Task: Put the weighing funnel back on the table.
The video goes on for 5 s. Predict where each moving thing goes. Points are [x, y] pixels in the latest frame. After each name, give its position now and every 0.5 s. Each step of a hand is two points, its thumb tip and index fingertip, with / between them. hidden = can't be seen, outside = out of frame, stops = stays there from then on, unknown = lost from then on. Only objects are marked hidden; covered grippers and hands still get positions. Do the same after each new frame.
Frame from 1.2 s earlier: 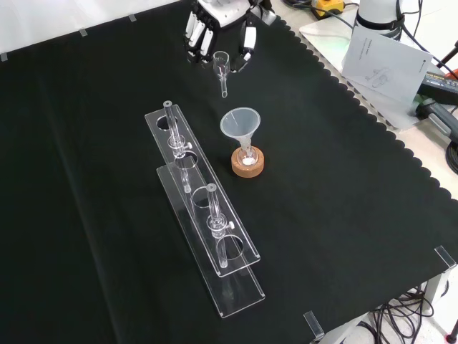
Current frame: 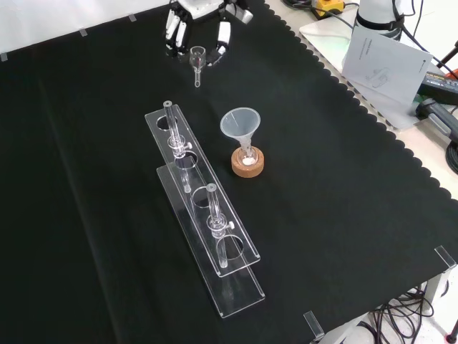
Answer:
clear glass weighing funnel: [198, 63] [186, 72] [173, 82] [165, 102] [166, 113] [167, 118] [167, 121] [164, 122] [163, 124] [164, 127] [164, 128]
five-fingered robot hand: [208, 64]/[184, 59] [196, 74]/[172, 68] [183, 84]/[160, 80] [175, 103]/[153, 101] [176, 112]/[153, 111] [177, 117]/[154, 118] [177, 119]/[153, 121] [174, 120]/[150, 123] [174, 122]/[150, 125] [179, 122]/[146, 128] [185, 120]/[141, 125]

